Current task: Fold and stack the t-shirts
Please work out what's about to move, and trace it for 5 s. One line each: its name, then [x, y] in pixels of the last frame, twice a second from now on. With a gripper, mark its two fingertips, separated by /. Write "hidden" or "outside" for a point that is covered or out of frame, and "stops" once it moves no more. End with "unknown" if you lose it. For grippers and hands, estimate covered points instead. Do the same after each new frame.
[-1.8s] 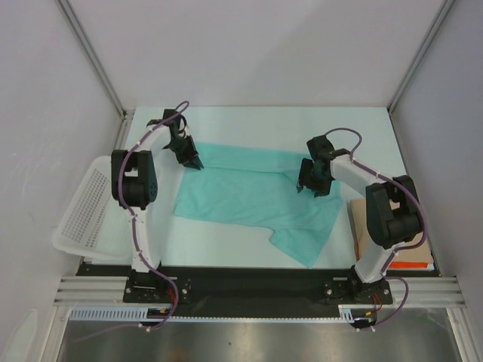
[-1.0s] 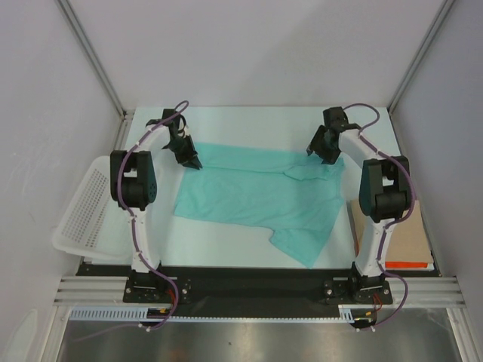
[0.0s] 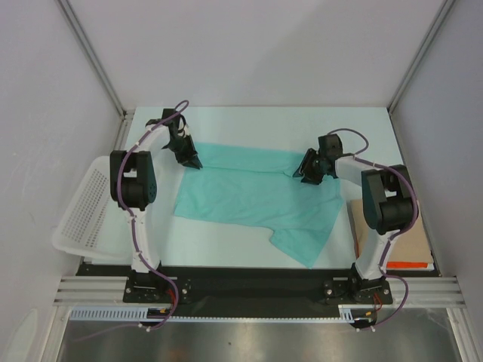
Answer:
robot's left gripper: [200, 168]/[202, 167] [200, 168]/[202, 167] [201, 168]/[202, 167] [205, 168]/[207, 166] [269, 182]/[272, 180] [282, 185]/[284, 183] [273, 187]/[276, 185] [270, 187]/[275, 184] [289, 187]/[293, 184] [290, 184]/[295, 181] [289, 184]/[294, 180]
robot's right gripper: [295, 175]/[302, 180] [295, 170]/[295, 170] [292, 166]/[293, 170] [310, 176]/[316, 181] [326, 183]/[332, 187] [325, 179]/[329, 183] [321, 181]/[325, 184] [321, 181]/[321, 181] [323, 177]/[323, 177] stops

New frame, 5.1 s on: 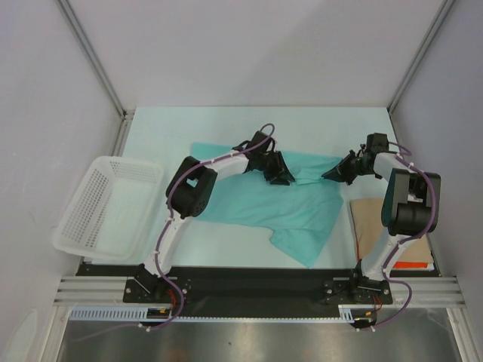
robot's left gripper: [289, 184]/[294, 181] [292, 183]/[292, 183] [282, 181]/[282, 181] [276, 188]/[276, 188] [266, 179]/[268, 178] [247, 180]/[249, 179] [245, 180]/[247, 179] [269, 181]/[275, 178] [288, 184]/[292, 182] [230, 165]/[237, 161] [199, 170]/[206, 166]
robot's right gripper: [323, 176]/[323, 176] [324, 177]/[324, 177] [328, 178]/[328, 178] [327, 187]/[328, 189] [306, 182]/[314, 183] [283, 181]/[292, 180] [295, 177]/[298, 175] [297, 169]/[303, 167] [313, 165]/[322, 163] [307, 166]/[318, 169] [329, 174]/[337, 182]

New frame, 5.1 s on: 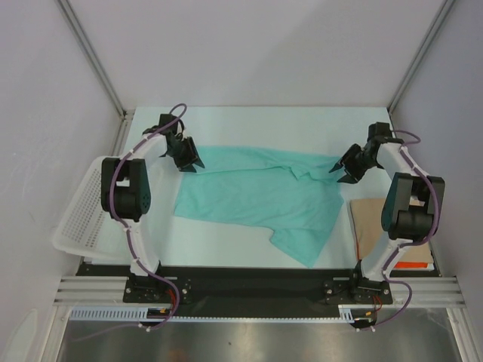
robot's right gripper: [331, 172]/[338, 180] [303, 172]/[310, 177] [292, 172]/[302, 177] [294, 170]/[303, 174] [289, 169]/[294, 172] [289, 174]/[289, 174] [285, 181]/[285, 181] [288, 185]/[297, 192] [327, 173]/[334, 181] stops

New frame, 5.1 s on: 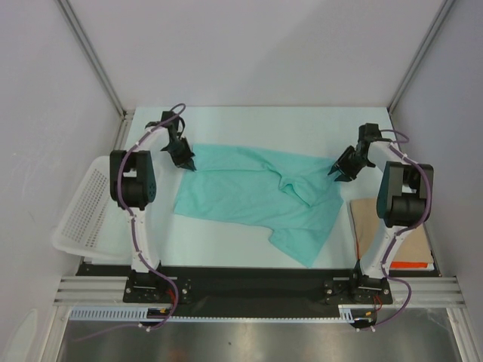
robot's left gripper: [195, 169]/[195, 169] [192, 165]/[192, 165] [188, 164]/[188, 164] [189, 158]/[189, 158] [186, 163]/[191, 160] [201, 156]/[203, 155] [203, 159]/[204, 159] [204, 156]/[207, 155] [208, 159]/[212, 158] stops
robot's right gripper: [330, 174]/[336, 179] [331, 178]/[333, 180] [334, 172]/[334, 172] [334, 175]/[334, 175] [336, 175]/[338, 176] [332, 152]/[334, 154] [337, 162]/[339, 163] [304, 167]/[305, 168] [284, 177]/[284, 177] [283, 185]/[283, 185] [286, 182]/[286, 182]

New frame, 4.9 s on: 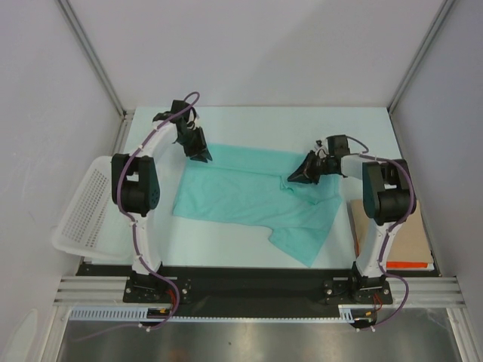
teal t-shirt: [263, 195] [263, 195] [263, 195] [263, 195] [263, 194] [265, 189] [273, 173] stops
robot's left gripper: [208, 161]/[211, 159] [205, 156]/[211, 154] [188, 146]/[202, 142] [182, 151]/[195, 147] [191, 148]/[201, 143] [198, 144]/[198, 144] [192, 137]/[203, 128] [191, 135]/[205, 129] [195, 197]/[207, 193] [184, 208]/[193, 203] [186, 199]/[195, 194]
robot's right gripper: [288, 180]/[288, 180] [288, 186]/[289, 187] [330, 158]/[343, 166] [336, 164]/[347, 171] [332, 163]/[341, 169] [334, 161]/[334, 161] [333, 129]/[340, 135] [342, 143]/[357, 153] [323, 210]/[335, 219] stops

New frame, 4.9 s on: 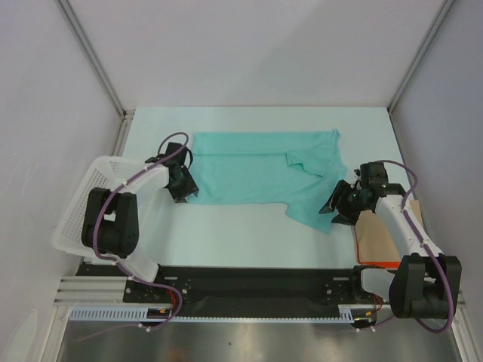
teal t-shirt: [273, 173] [273, 173] [273, 173] [273, 173] [273, 173] [270, 175] [267, 164] [265, 161] stops
robot's left gripper: [186, 201]/[195, 195] [187, 204]/[194, 200] [187, 202]/[190, 201] [189, 201]/[189, 201] [189, 201]/[189, 201] [187, 201]/[187, 201] [189, 166]/[189, 166] [188, 166]/[188, 166] [188, 167]/[188, 167] [189, 163]/[189, 163] [182, 164]/[195, 157]
robot's right gripper: [321, 212]/[332, 220] [326, 213]/[338, 222] [327, 218]/[338, 226] [328, 215]/[337, 221] [332, 212]/[332, 212] [335, 210]/[335, 210] [337, 171]/[337, 171] [333, 162]/[333, 162] [330, 157]/[330, 157] [330, 160]/[330, 160] [330, 148]/[341, 157]

